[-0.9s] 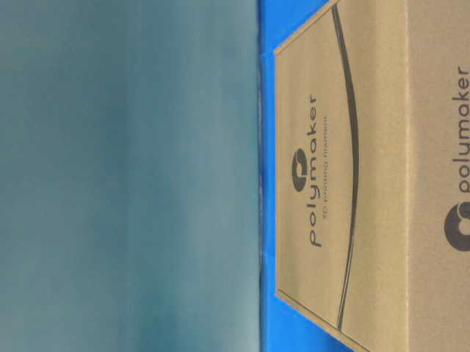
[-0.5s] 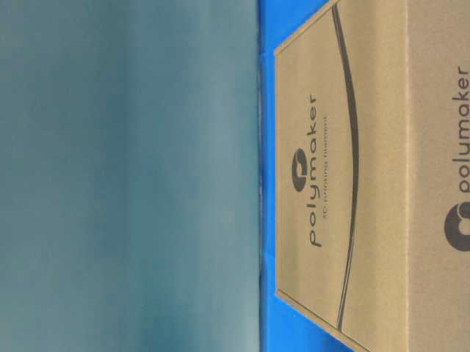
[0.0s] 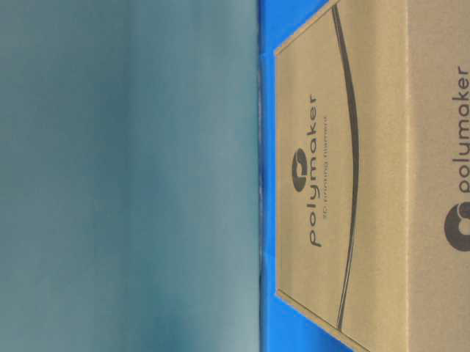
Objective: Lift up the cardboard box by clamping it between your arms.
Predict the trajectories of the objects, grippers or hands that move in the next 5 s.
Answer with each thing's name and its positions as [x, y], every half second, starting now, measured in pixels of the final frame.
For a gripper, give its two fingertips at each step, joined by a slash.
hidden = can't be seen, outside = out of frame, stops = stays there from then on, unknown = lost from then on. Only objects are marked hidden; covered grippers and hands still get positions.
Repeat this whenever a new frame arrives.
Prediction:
brown Polymaker cardboard box: [389, 175] [389, 175] [389, 175] [389, 175] [390, 175] [390, 176] [384, 172] [292, 170] [108, 171] [9, 165] [9, 165]
left gripper: outside outside outside [351, 341]/[369, 351] [351, 330]/[368, 346] [350, 321]/[368, 339] [342, 315]/[358, 334] [243, 321]/[252, 343] [96, 321]/[92, 345] outside outside
right gripper: outside outside outside outside [356, 26]/[371, 7] [356, 26]/[371, 8] [349, 23]/[362, 5] [260, 24]/[267, 4] outside outside outside

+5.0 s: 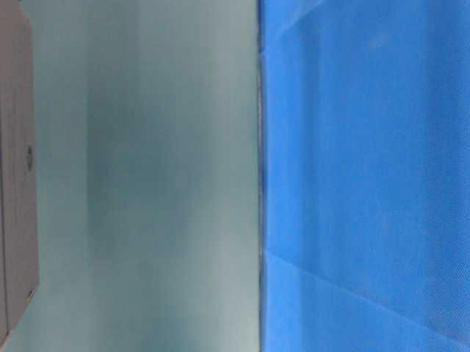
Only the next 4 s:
brown Polymaker cardboard box: [9, 165] [115, 163] [299, 166] [354, 176] [383, 174] [388, 172] [387, 170] stops
left gripper: outside [125, 307]/[126, 331] [261, 315]/[275, 338] [307, 324]/[321, 345] [340, 326]/[357, 345] [350, 325]/[367, 344] [350, 334]/[367, 348] [349, 342]/[366, 351] outside
right gripper: outside outside [251, 25]/[261, 4] [308, 32]/[320, 11] [343, 26]/[356, 6] [353, 22]/[367, 4] [352, 15]/[367, 2] [350, 10]/[365, 0] outside

